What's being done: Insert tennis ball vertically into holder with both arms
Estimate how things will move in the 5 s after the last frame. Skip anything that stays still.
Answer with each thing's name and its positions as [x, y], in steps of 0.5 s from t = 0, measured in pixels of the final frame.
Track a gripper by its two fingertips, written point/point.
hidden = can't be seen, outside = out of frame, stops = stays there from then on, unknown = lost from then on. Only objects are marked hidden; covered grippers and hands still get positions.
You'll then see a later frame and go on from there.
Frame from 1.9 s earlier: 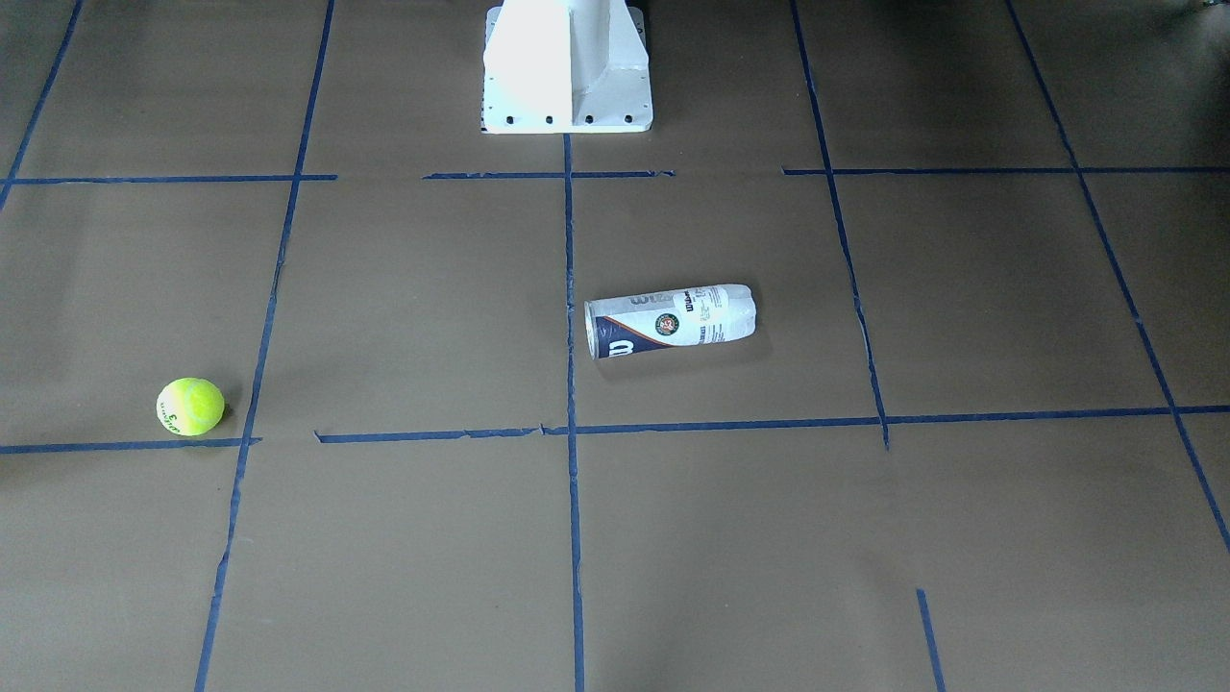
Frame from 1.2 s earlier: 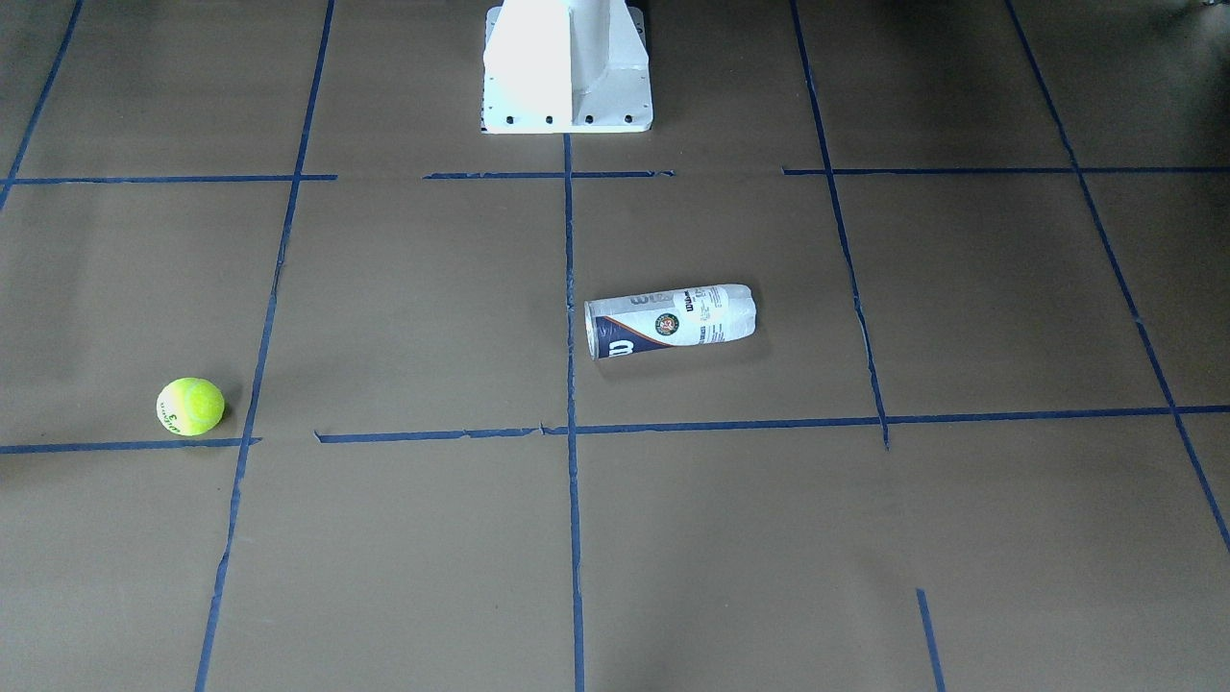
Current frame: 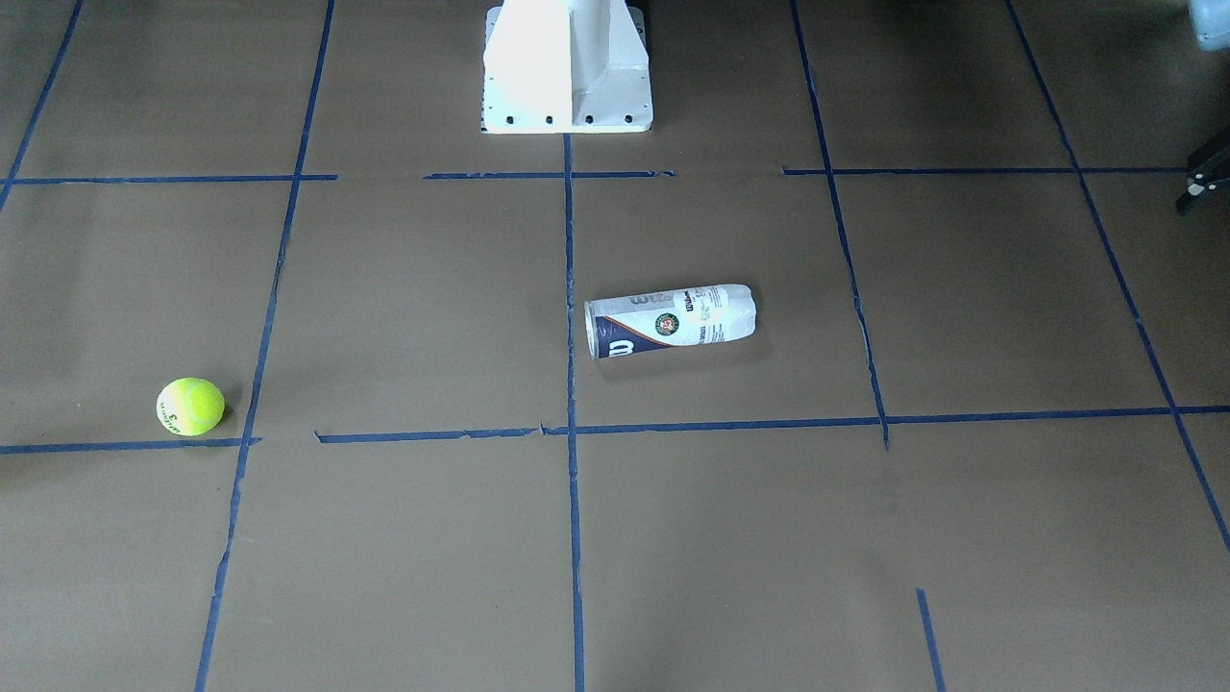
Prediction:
robot's left gripper: outside/[1183, 212] [1101, 282]/[1028, 238] [890, 292]/[833, 234] [781, 299]/[734, 243] [711, 284]/[682, 227] [659, 307]/[640, 250] [633, 326]/[619, 268] [621, 328]/[611, 272] [616, 346]/[607, 292] [620, 358]/[610, 304] [619, 359]/[610, 307]

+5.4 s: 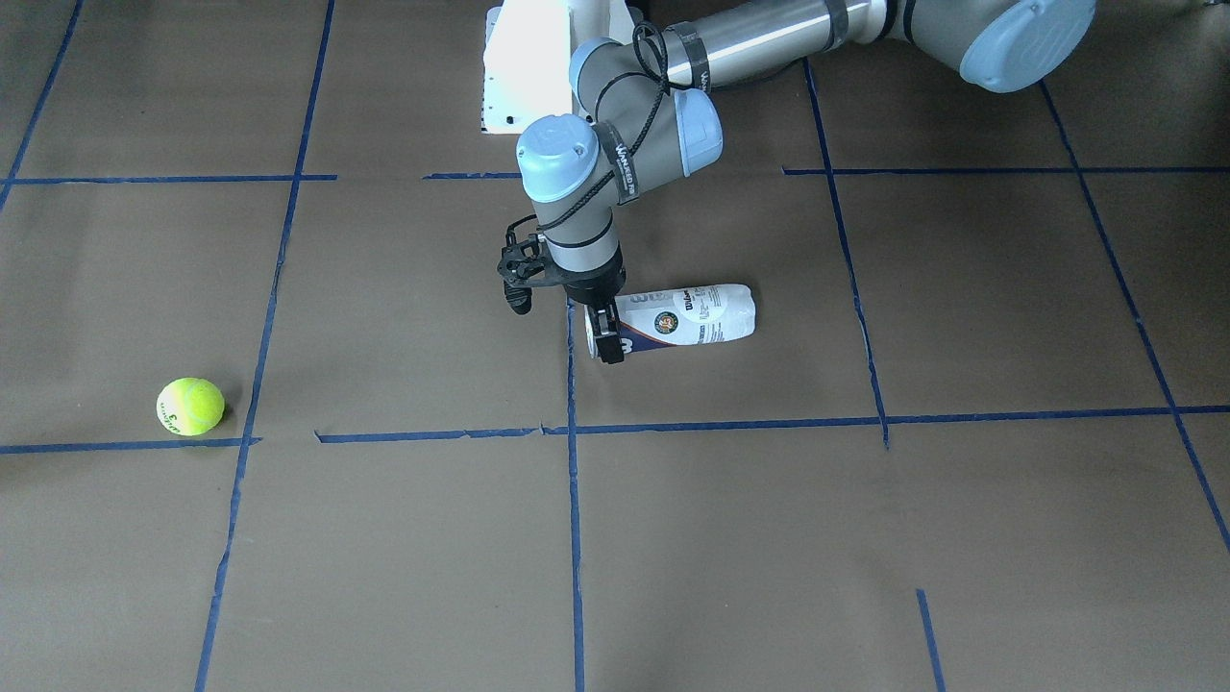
white tennis ball can: [671, 319] [661, 322] [611, 319] [538, 312] [544, 311] [555, 310] [566, 310] [571, 308] stops
robot's left gripper: [616, 361]/[608, 315] [610, 364]/[604, 328] [562, 357]/[548, 321] [516, 340]/[482, 300] [535, 319]/[490, 278] [556, 320]/[511, 282] [576, 321]/[533, 285] [581, 320]/[538, 284] stops
robot's right gripper: outside outside outside outside outside [21, 336]/outside [100, 352]/[7, 370] [165, 357]/[82, 371] [211, 370]/[133, 385] [235, 384]/[160, 399] [239, 394]/[164, 408]

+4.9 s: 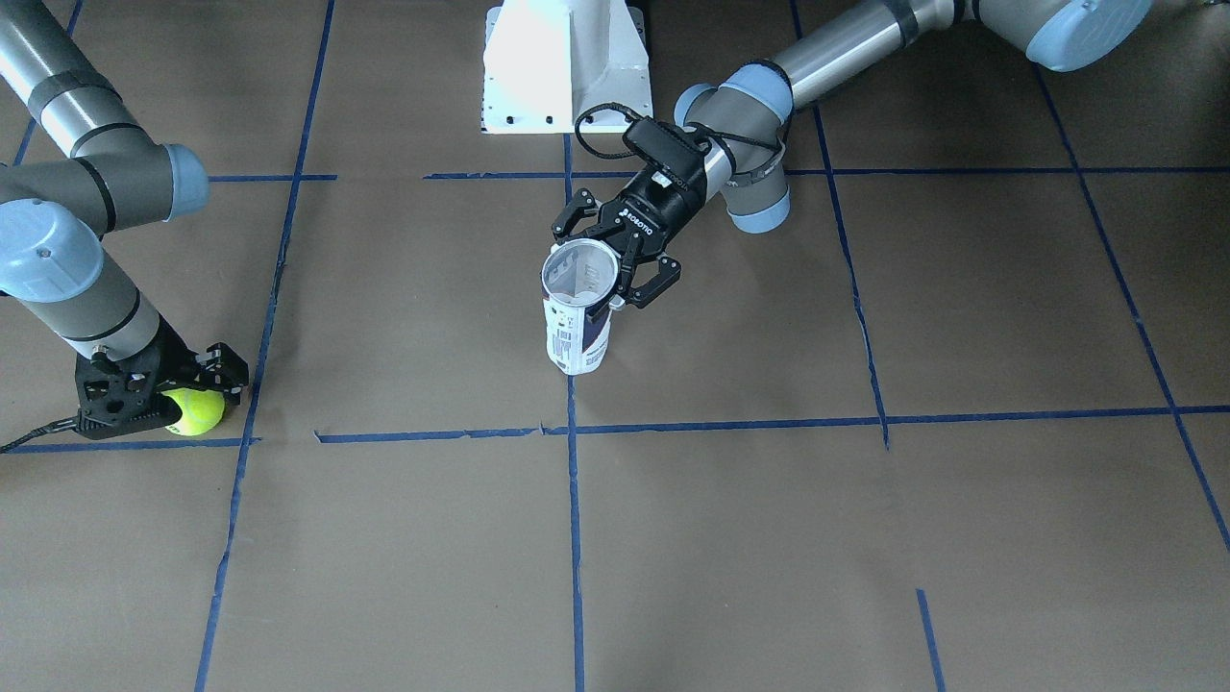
yellow tennis ball: [190, 406] [255, 359] [319, 312] [392, 273] [482, 254] [573, 234] [584, 236] [579, 254] hidden hidden hidden
robot's right gripper: [240, 392]/[165, 407] [236, 404]/[181, 414] [316, 360]/[261, 374] [440, 262]/[386, 278] [565, 224]/[509, 239] [616, 242]/[559, 254] [622, 247]/[565, 259] [622, 243]/[549, 257] [587, 237]/[508, 254] [426, 272]/[346, 287] [211, 353]/[119, 365]

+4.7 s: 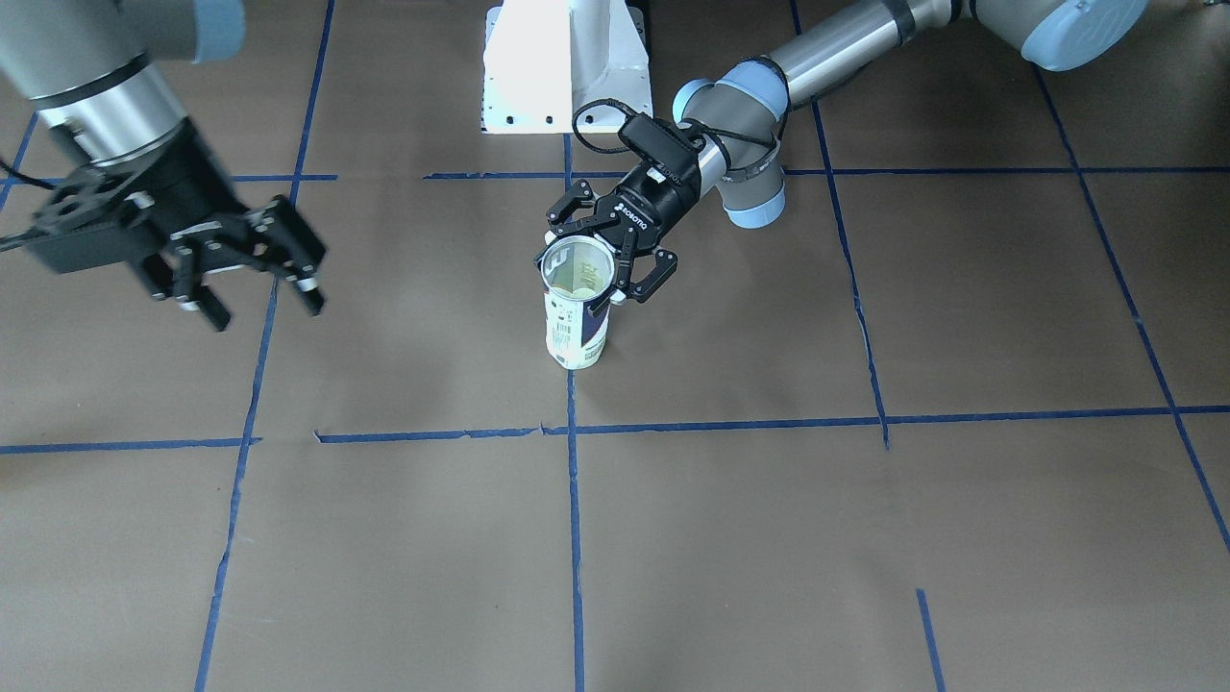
yellow tennis ball: hidden hidden hidden hidden hidden hidden hidden hidden [252, 267] [347, 264] [457, 261]
robot's right gripper: [329, 305]/[245, 319] [95, 401]/outside outside outside outside outside outside [33, 431]/outside [313, 268]/[251, 277] [538, 223]/[480, 230] [608, 239]/[550, 245]

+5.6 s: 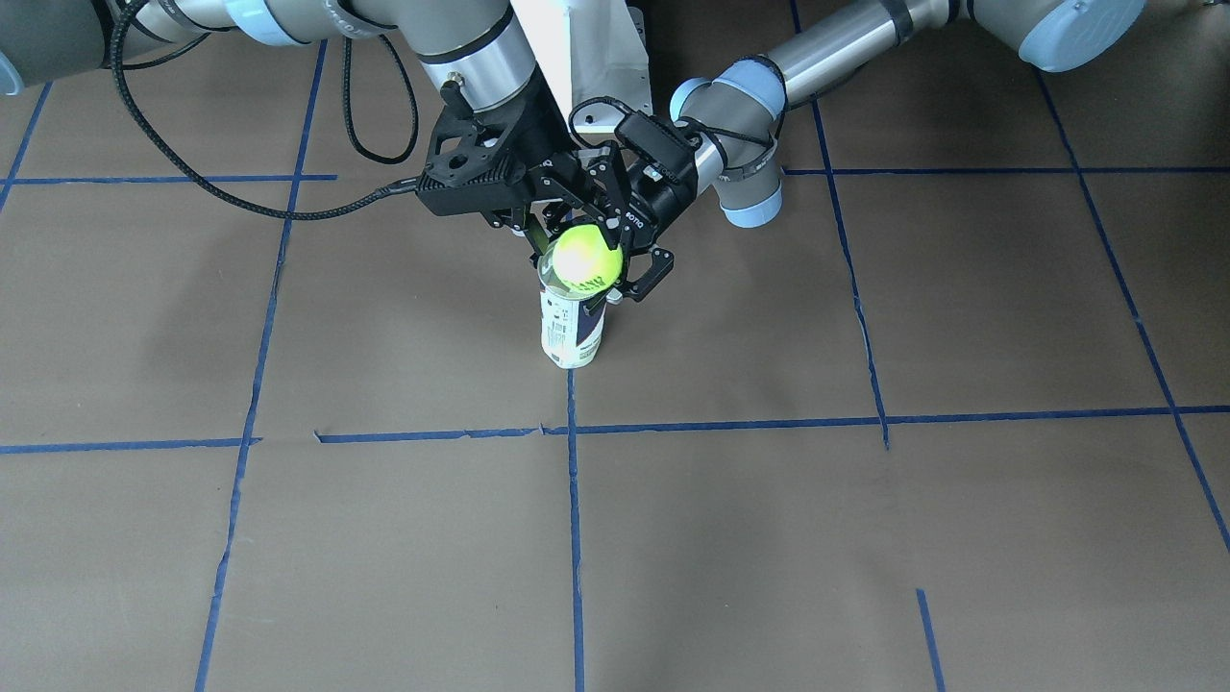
yellow tennis ball: [586, 258] [577, 287] [571, 307] stops
robot's left gripper: [582, 313]/[533, 270] [583, 313]/[533, 269] [585, 313]/[533, 267] [586, 304]/[528, 252] [607, 261]/[543, 203] [712, 287]/[640, 233] [861, 396]/[784, 359] [980, 432]/[898, 408] [1136, 398]/[1056, 386] outside/[1198, 314] outside
robot's right gripper: [612, 243]/[547, 249] [616, 239]/[535, 246] [567, 253]/[485, 259] [409, 274]/[327, 280] [266, 315]/[181, 321] [99, 339]/[5, 351] outside outside outside outside outside

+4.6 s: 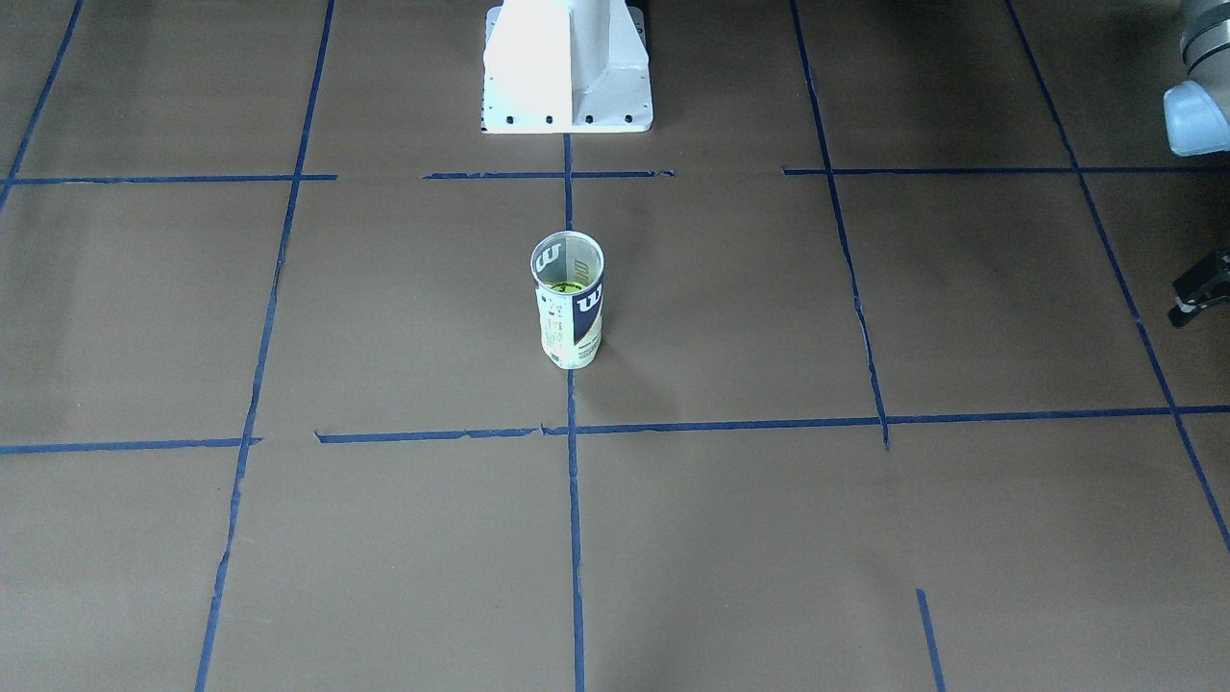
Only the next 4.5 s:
robot's left gripper: outside/[1223, 304] outside outside outside outside outside stops

